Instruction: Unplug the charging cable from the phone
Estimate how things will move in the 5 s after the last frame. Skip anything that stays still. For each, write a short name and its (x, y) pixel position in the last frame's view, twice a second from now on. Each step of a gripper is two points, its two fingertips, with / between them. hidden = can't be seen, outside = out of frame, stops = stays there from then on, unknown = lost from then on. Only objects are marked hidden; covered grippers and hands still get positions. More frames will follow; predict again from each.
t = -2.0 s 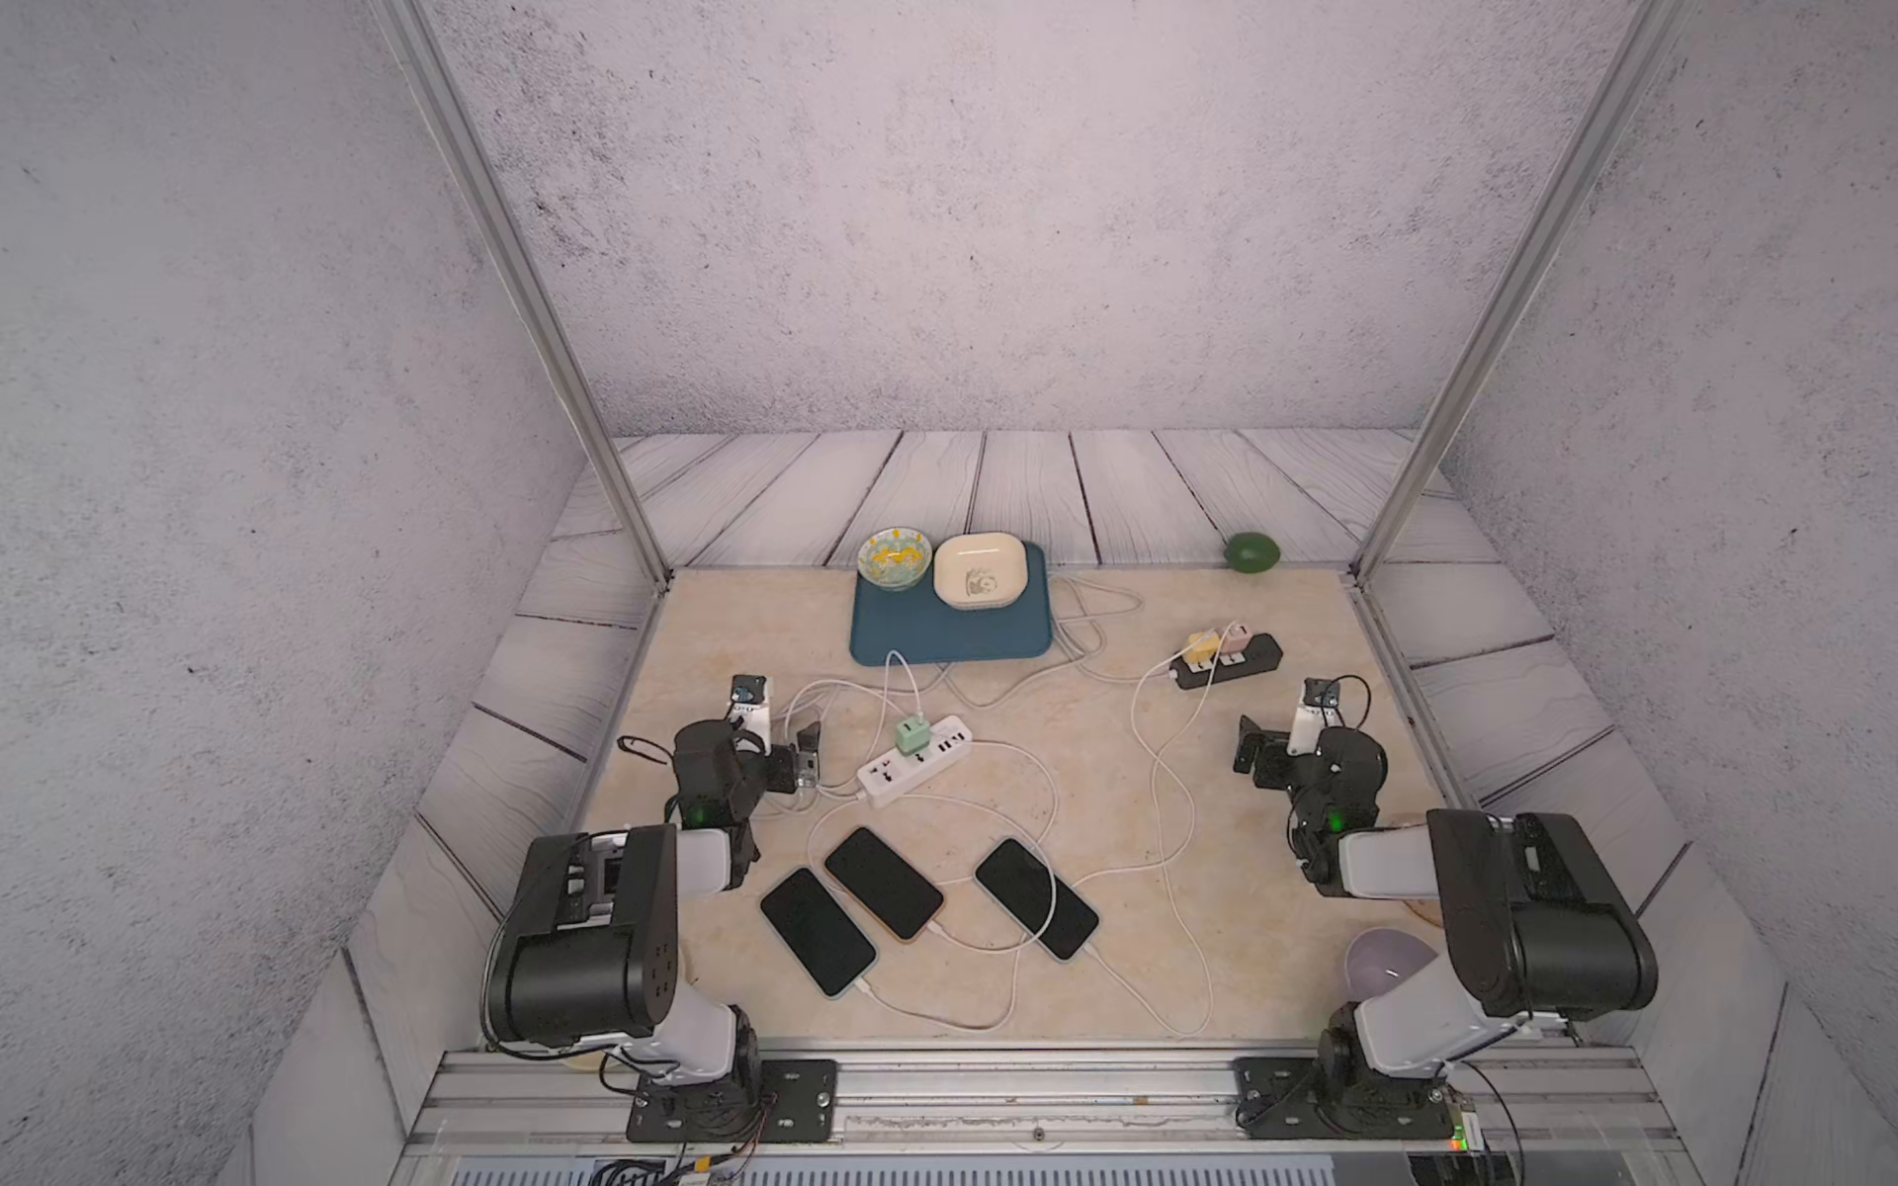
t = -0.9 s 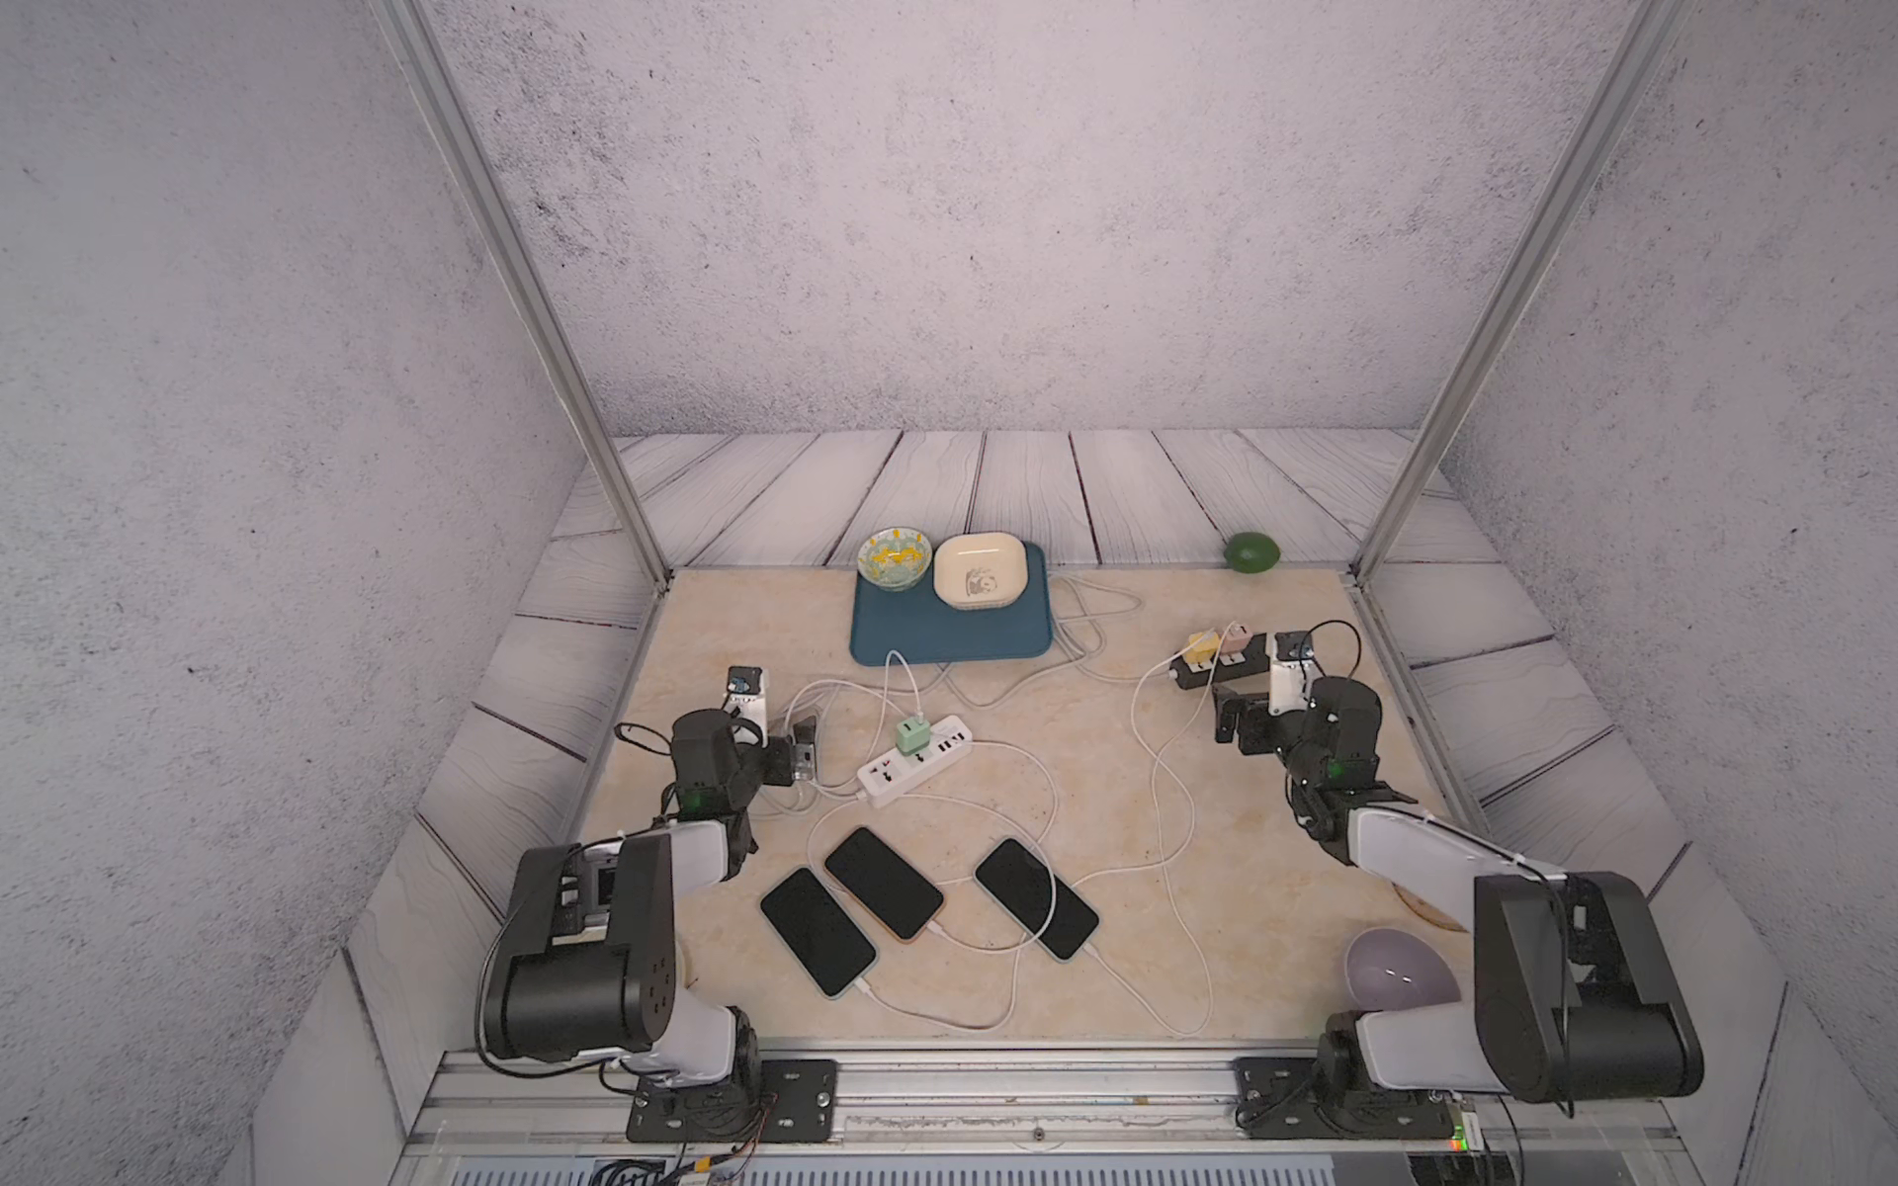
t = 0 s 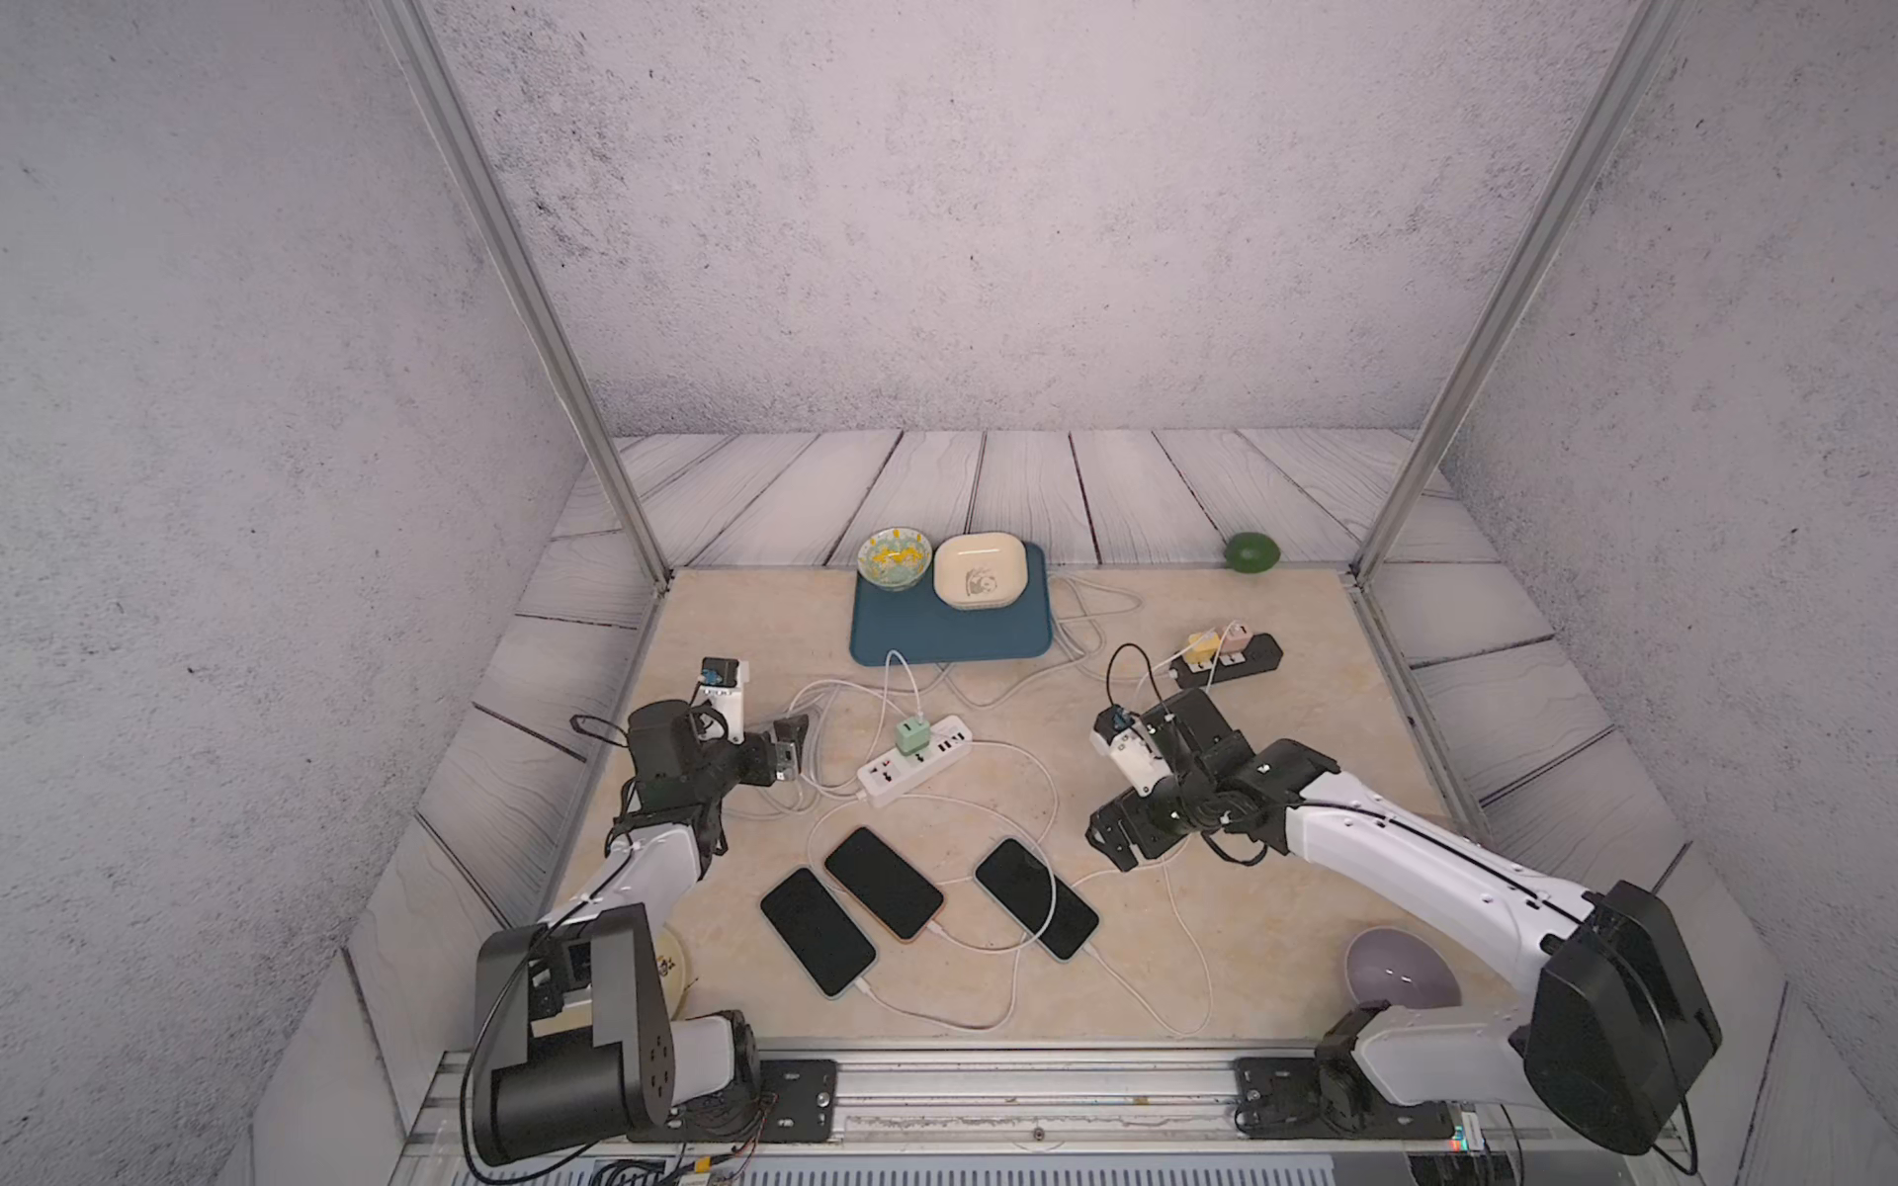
phone in light blue case: (1038, 898) (1038, 898) (1038, 898) (1038, 898) (1040, 898) (1056, 891) (1071, 852) (1049, 791) (1002, 744) (986, 745) (971, 746)
white charging cable: (1166, 854) (1166, 854) (1166, 854) (1166, 854) (1166, 854) (1167, 854) (1162, 852) (1143, 845) (1118, 836) (1110, 835) (1101, 834)
robot's left gripper: (738, 713)/(805, 719) (734, 716)/(800, 720) (731, 717)/(798, 720) (729, 717)/(796, 720) (729, 719)/(795, 721) (726, 715)/(792, 716) (740, 697)/(802, 702) (794, 678)/(840, 688) (879, 691)/(902, 718) (928, 727)/(939, 760) (945, 725)/(957, 759)
robot's right gripper: (1089, 839)/(1147, 798) (1062, 913)/(1117, 858) (1041, 949)/(1093, 889) (1036, 952)/(1084, 895) (1039, 946)/(1078, 902) (1074, 927)/(1113, 882) (1094, 885)/(1140, 848) (1042, 830)/(1087, 809) (996, 789)/(1019, 772) (972, 798)/(983, 774) (952, 813)/(958, 784)

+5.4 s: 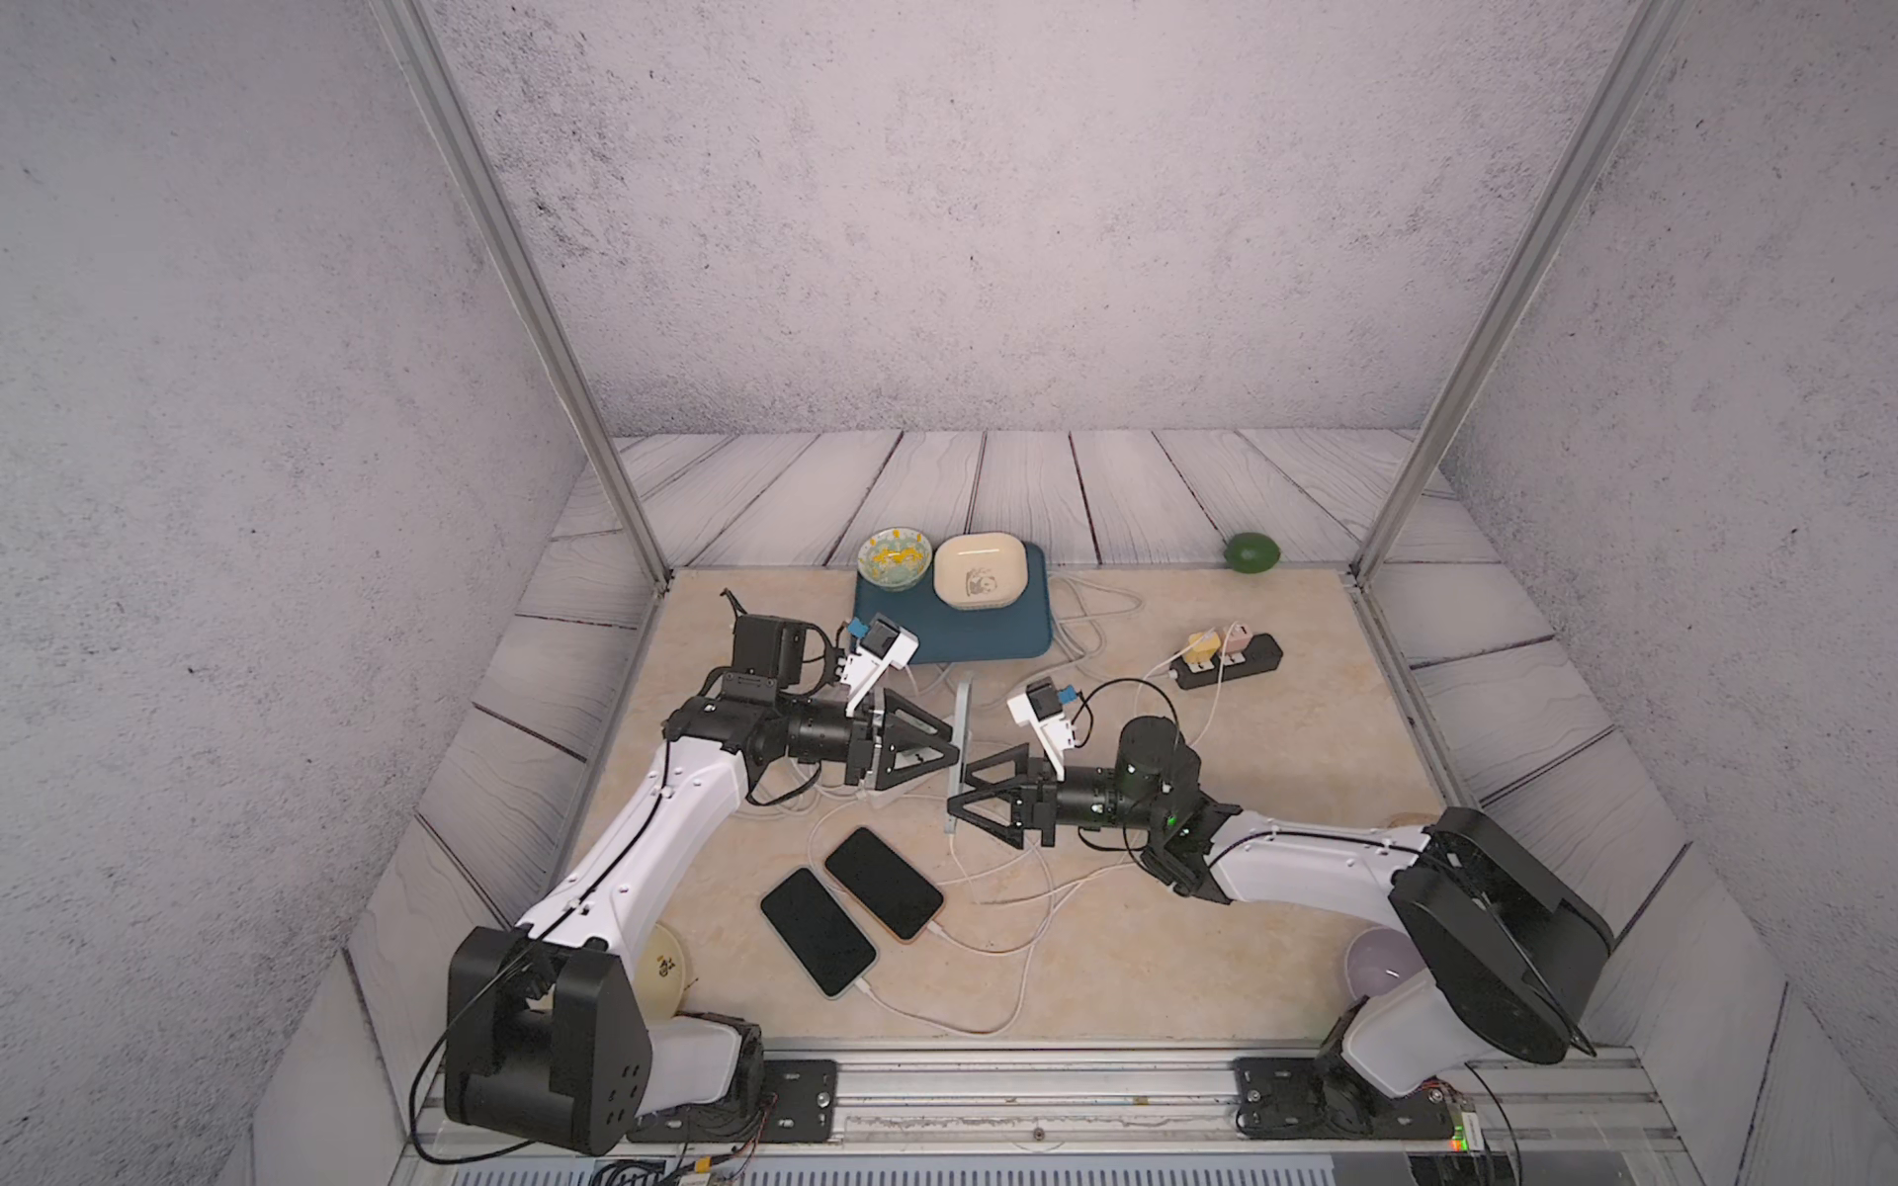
phone in light blue case: (958, 747) (951, 760) (942, 771) stops
robot's right gripper: (949, 806)/(956, 779) (944, 818)/(949, 787) (937, 830)/(936, 798) (936, 831)/(936, 798) (948, 865)/(952, 822) (942, 891)/(947, 858) (935, 889)/(937, 879) (934, 887)/(934, 885) (936, 896)/(936, 895) (980, 830)/(981, 829) (1059, 792)/(1061, 791)

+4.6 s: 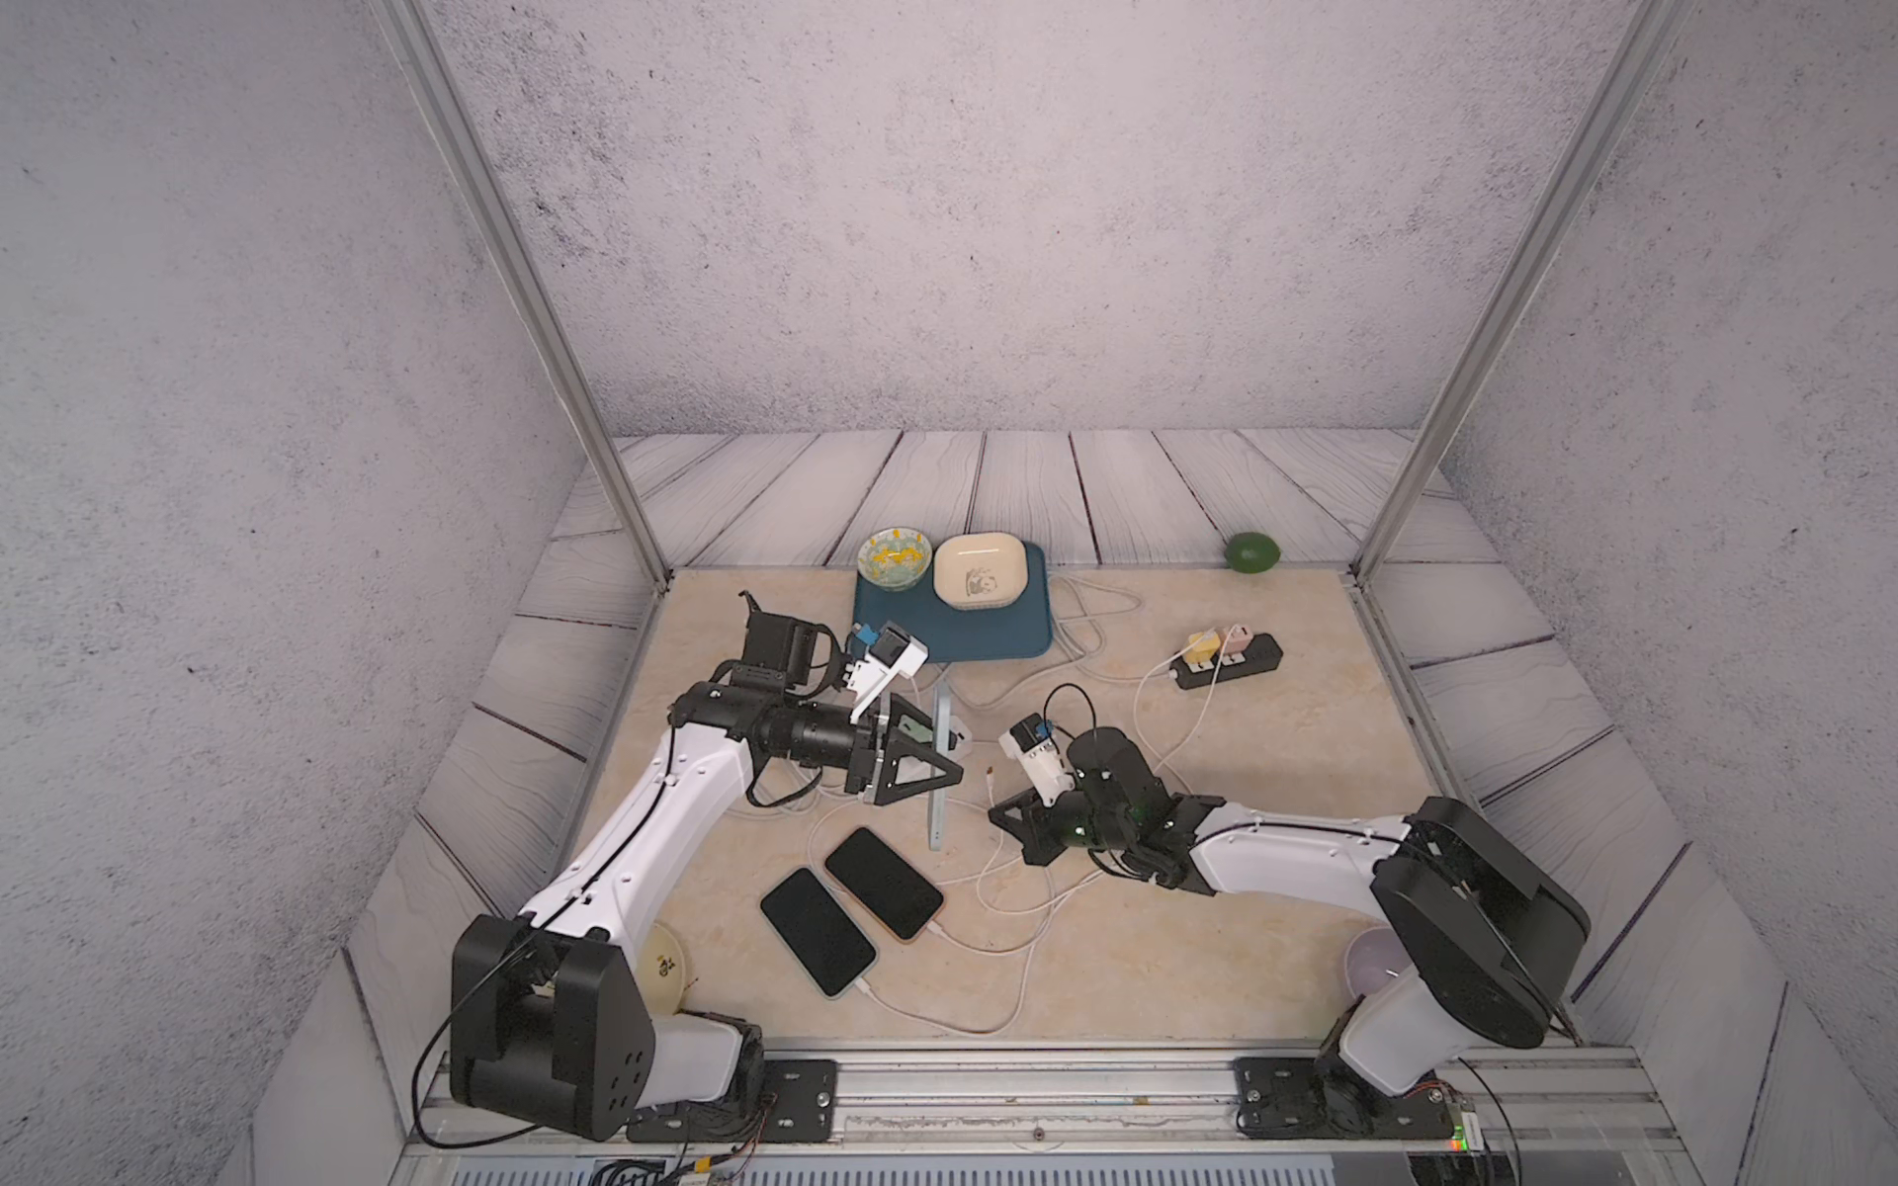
phone in light blue case: (940, 771) (940, 774) (940, 777) (937, 780) (937, 782) (937, 783) (937, 784) (954, 785) (1021, 787) (1128, 799) (1197, 814)
robot's right gripper: (993, 814)/(994, 813) (1064, 791)/(1067, 791) (1035, 779)/(1074, 767) (986, 806)/(1016, 767) (947, 834)/(953, 789) (927, 842)/(931, 796) (924, 833)/(927, 797) (929, 839)/(935, 805) (991, 839)/(1023, 813) (1114, 841)/(1165, 827) (1207, 843)/(1266, 839)

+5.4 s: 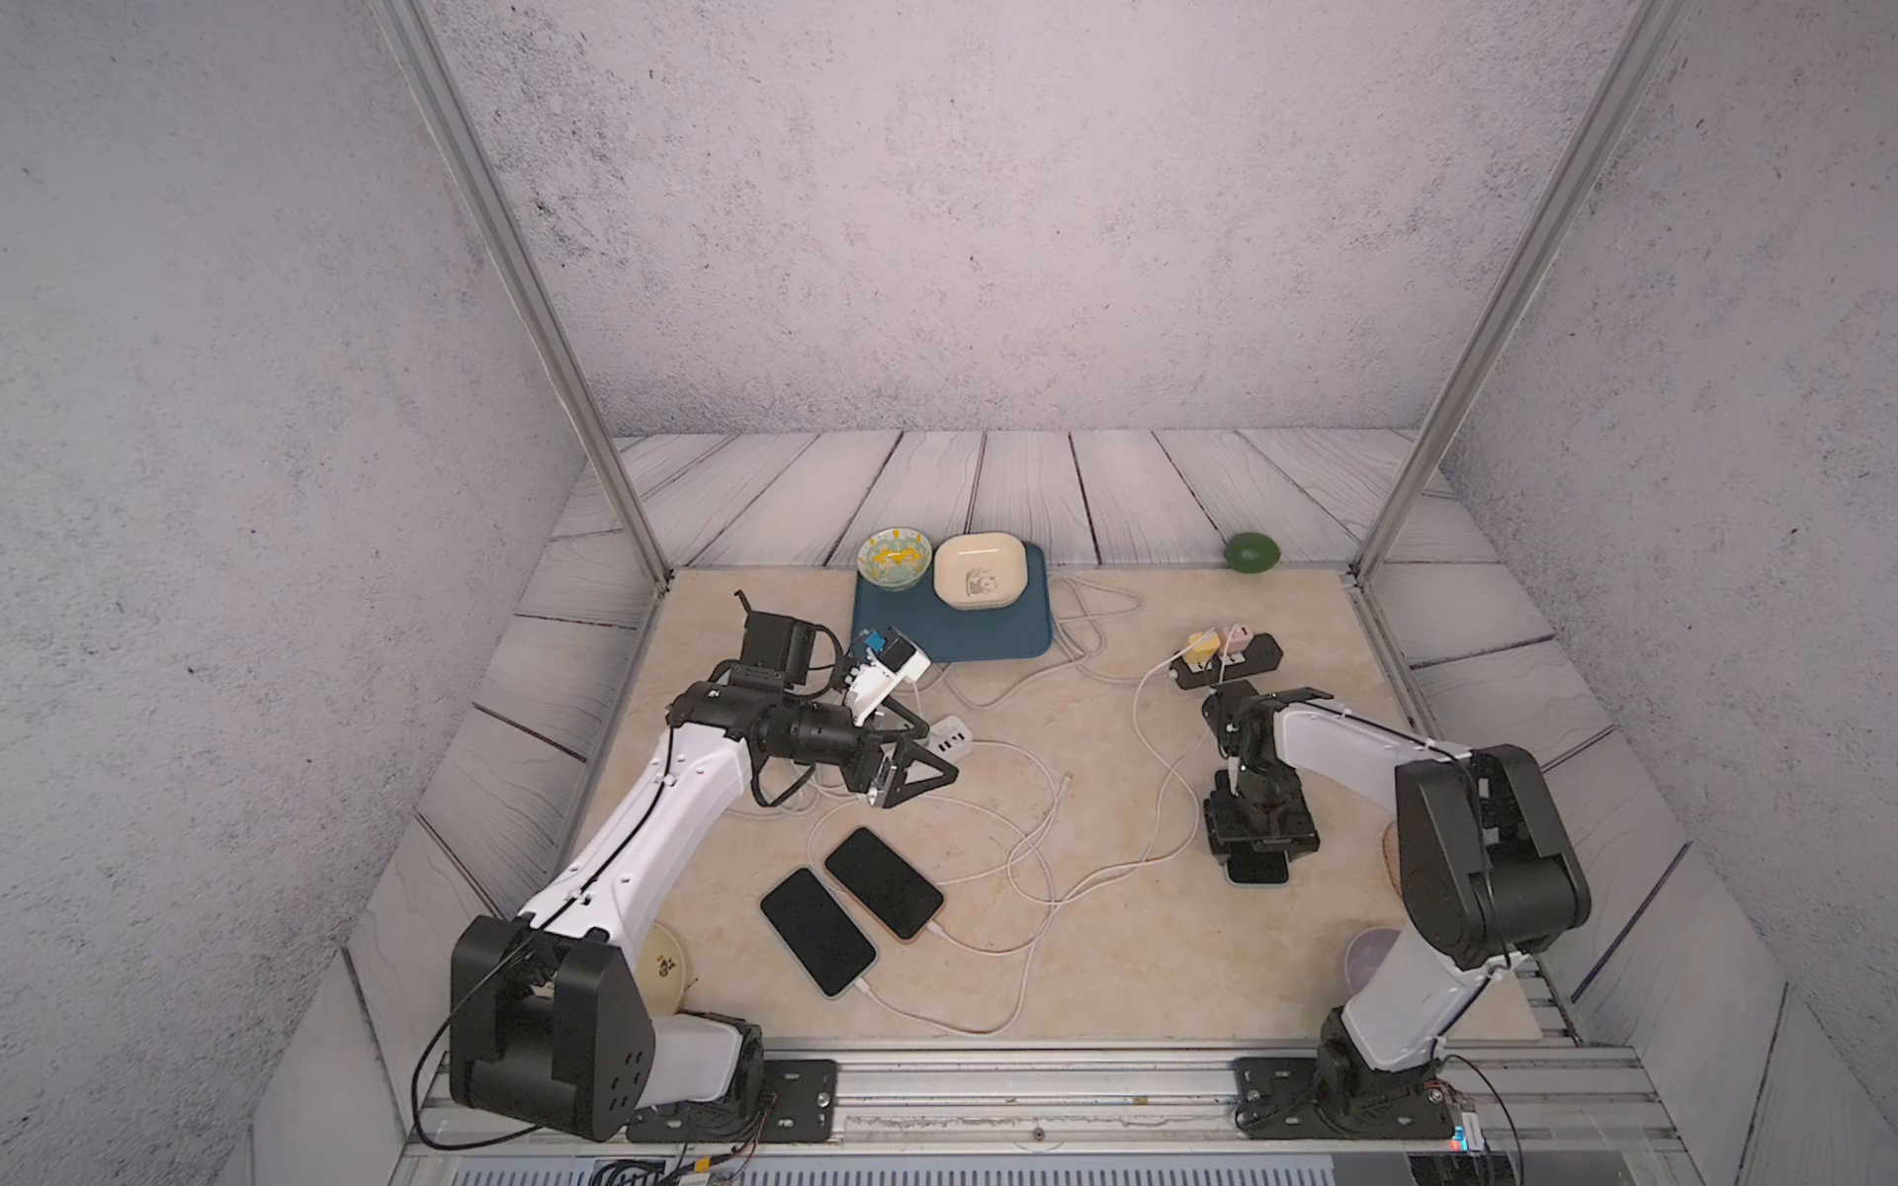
phone in pink case: (884, 881) (884, 881) (884, 881) (884, 881) (884, 881) (884, 881) (884, 881) (883, 881) (881, 884) (910, 839) (967, 788)
white charging cable: (976, 830) (976, 830) (976, 830) (976, 830) (976, 830) (976, 830) (976, 830) (976, 830) (976, 830) (1001, 845) (1024, 855)
robot's left gripper: (928, 731)/(956, 774) (928, 731)/(955, 774) (923, 729)/(952, 772) (898, 715)/(930, 755) (858, 699)/(894, 733) (834, 688)/(874, 717) stops
robot's right gripper: (1227, 860)/(1287, 858) (1224, 857)/(1290, 855) (1206, 842)/(1284, 831) (1062, 833)/(1125, 794) (957, 884)/(1009, 824) (886, 910)/(935, 844) (873, 913)/(921, 848) (874, 921)/(921, 856) (879, 917)/(915, 866) (902, 890)/(940, 842) (960, 813)/(1006, 787)

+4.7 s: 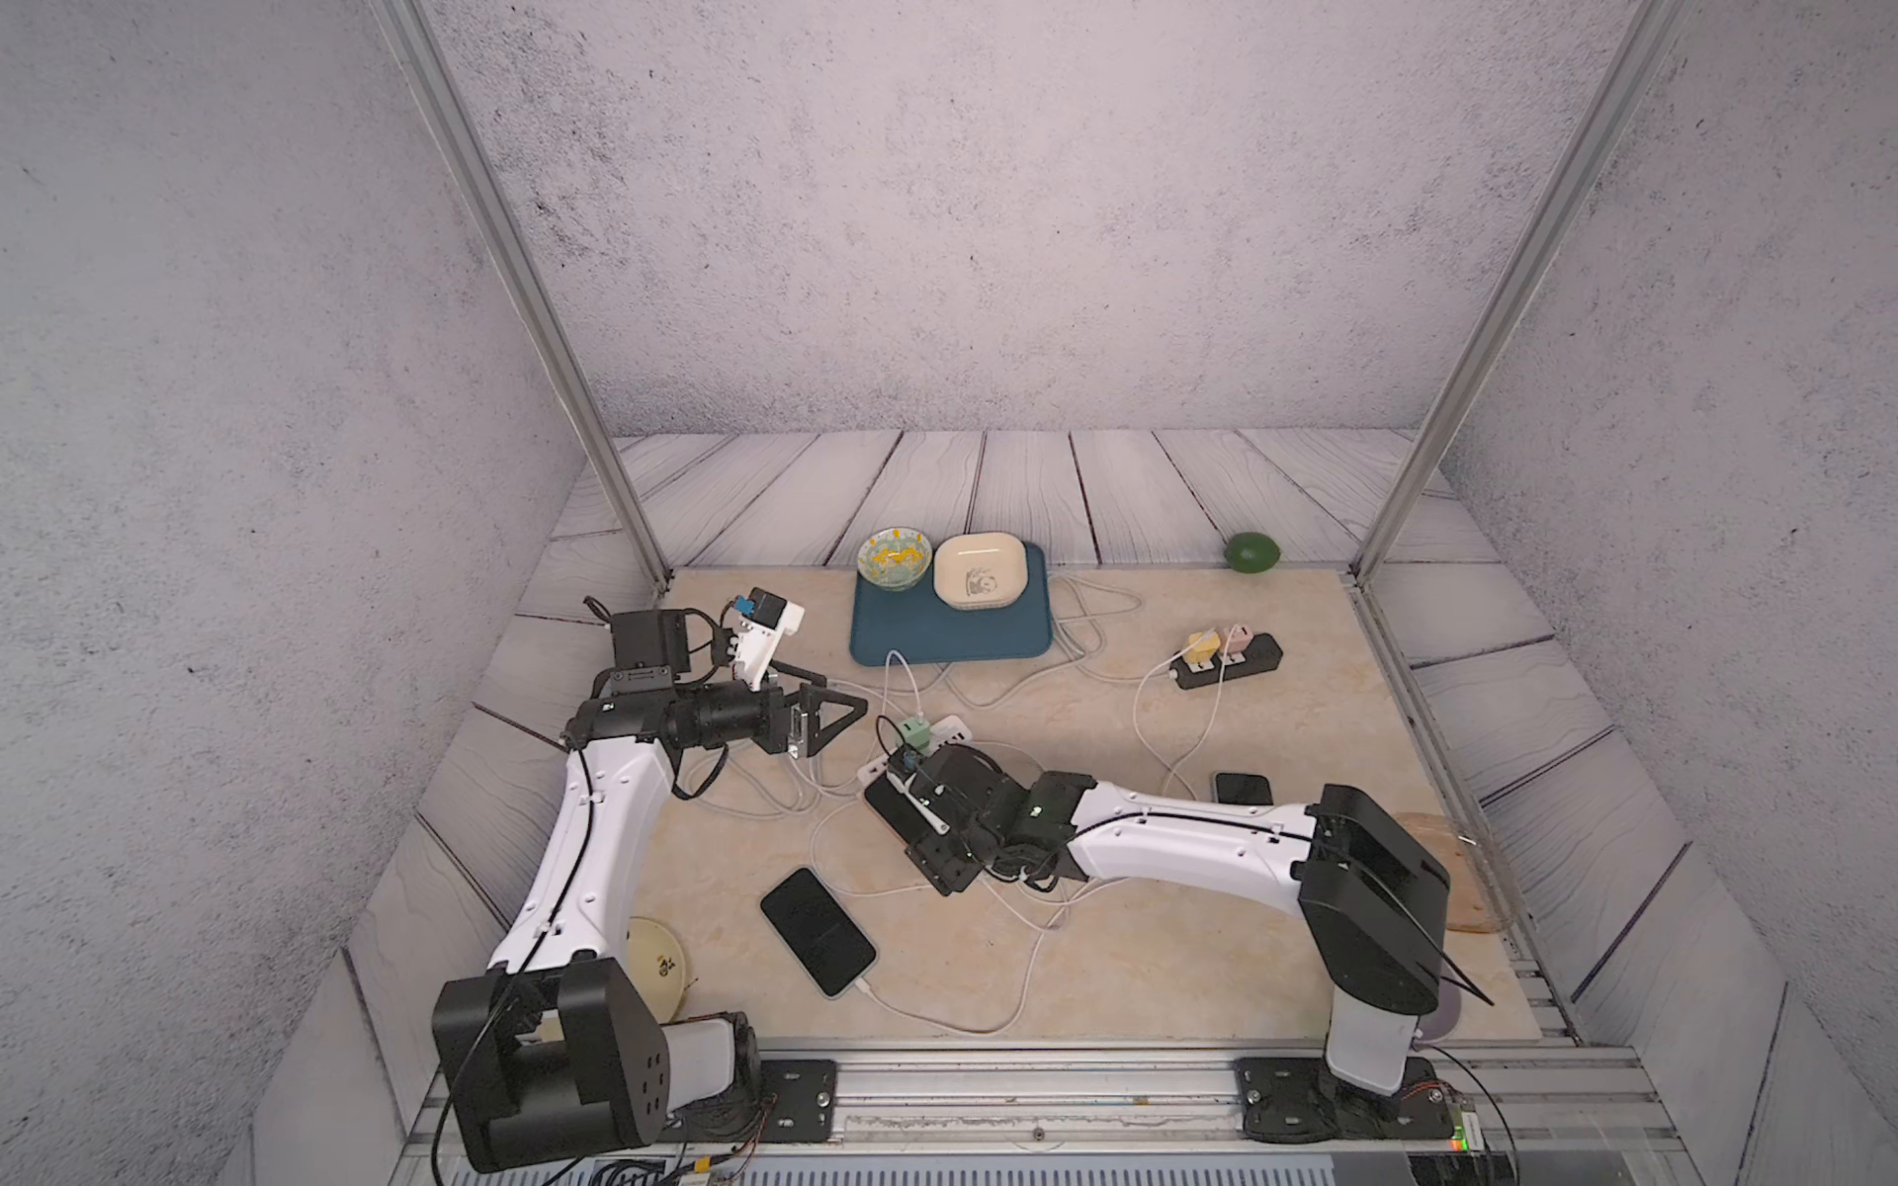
phone in pink case: (922, 821) (996, 765) (964, 750) (946, 747) (934, 759) (924, 766) (921, 777) (918, 784) (913, 776) stops
white charging cable: (1011, 851) (1032, 857) (1008, 860) (993, 860) (988, 863) (983, 865) stops
robot's left gripper: (825, 682)/(865, 705) (835, 682)/(869, 707) (875, 695)/(898, 724) (910, 712)/(924, 740) (923, 719)/(935, 748) (930, 725)/(939, 756) (931, 739)/(936, 766) (929, 744)/(934, 776) (921, 738)/(928, 766) stops
robot's right gripper: (917, 854)/(958, 811) (975, 792)/(1018, 777) (954, 778)/(976, 766) (941, 778)/(950, 762) (935, 791)/(940, 773) (924, 794)/(925, 774) (921, 802)/(922, 781) (923, 826)/(928, 792) (926, 869)/(928, 836) (919, 886)/(921, 869) (920, 879)/(920, 876)

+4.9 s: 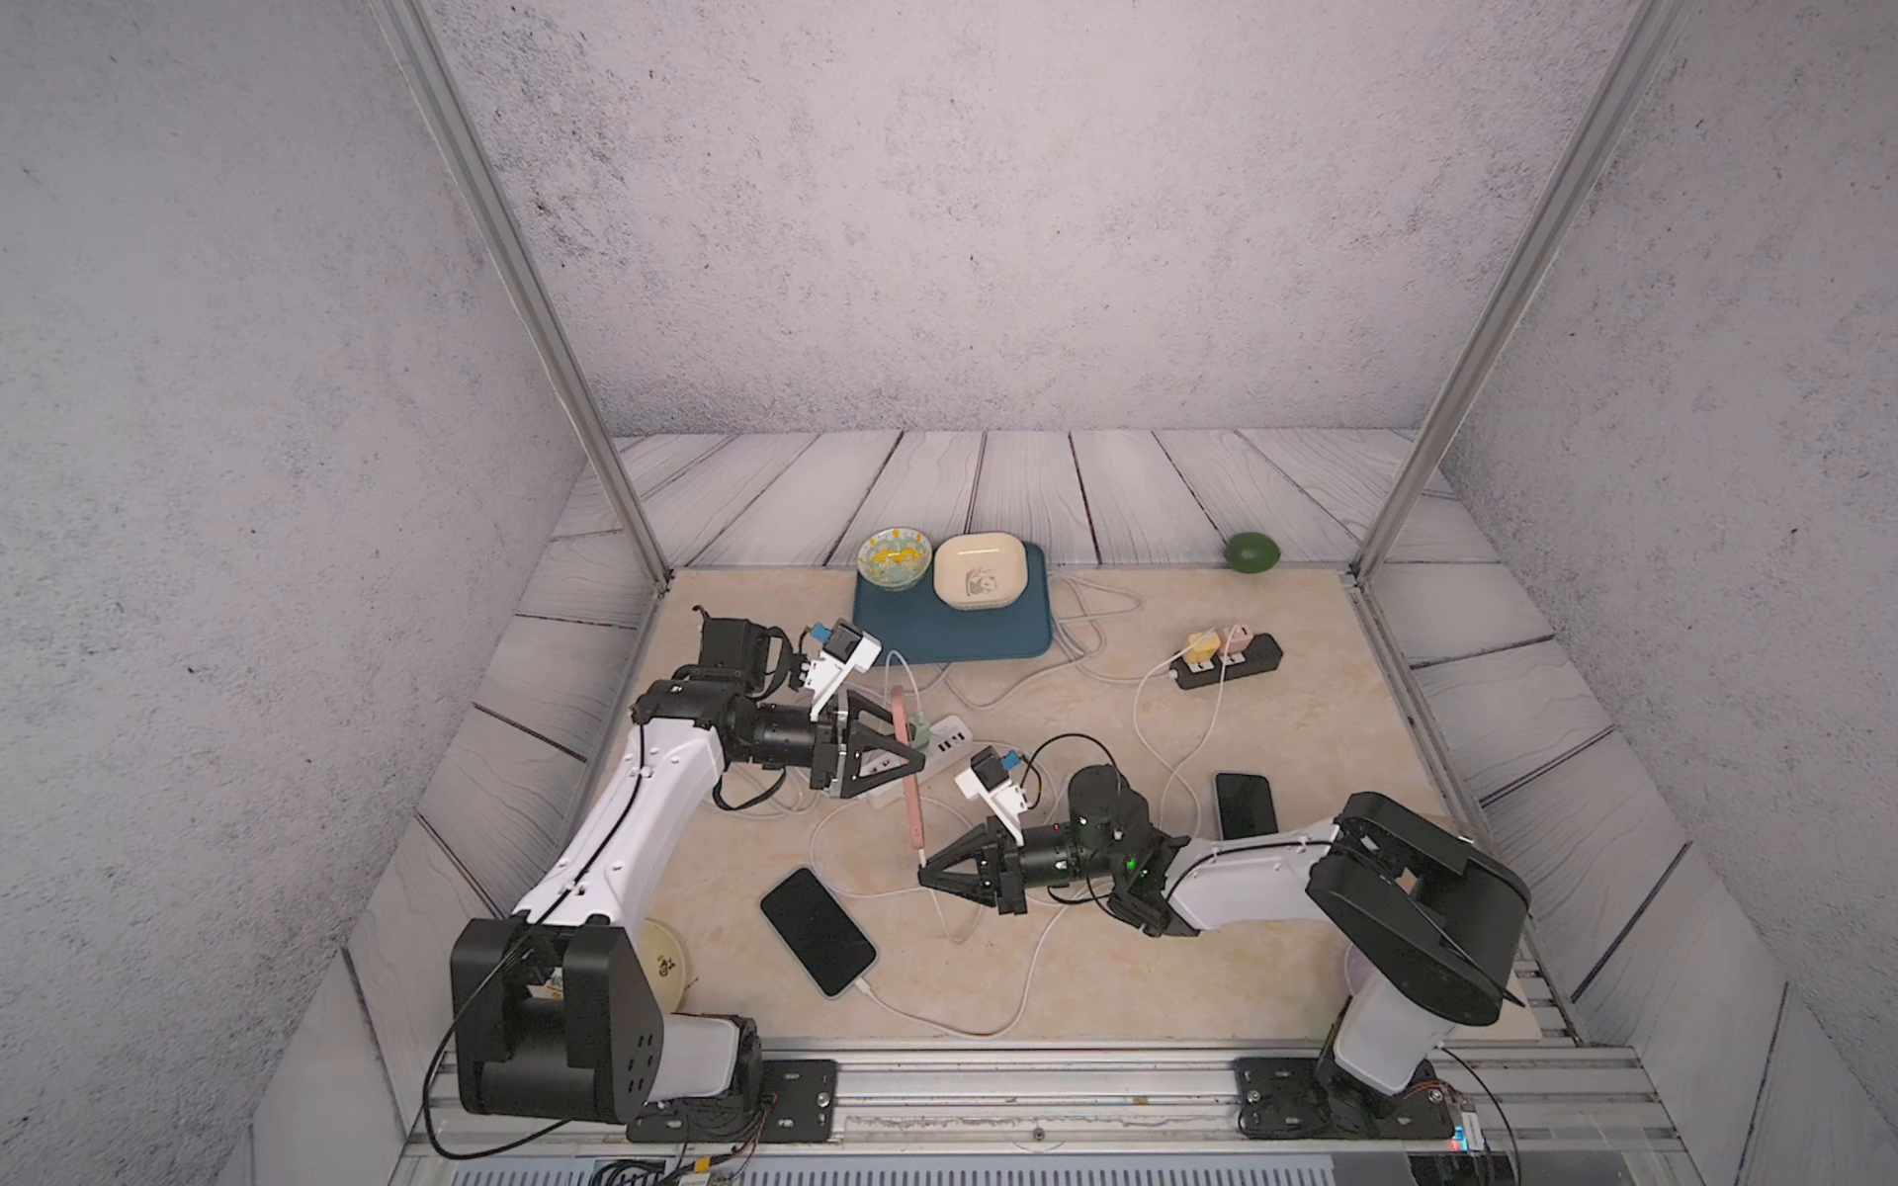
white charging cable: (973, 872) (973, 872) (986, 866) (999, 860) (1014, 852) (1029, 845) stops
robot's right gripper: (920, 880)/(921, 875) (918, 882)/(919, 881) (920, 886)/(920, 884) (991, 802)/(993, 801) (1051, 799)/(1060, 796) (1024, 791)/(1064, 776) (960, 812)/(992, 777) (929, 823)/(942, 778) (896, 841)/(910, 795) (888, 835)/(896, 802) (889, 837)/(896, 803)

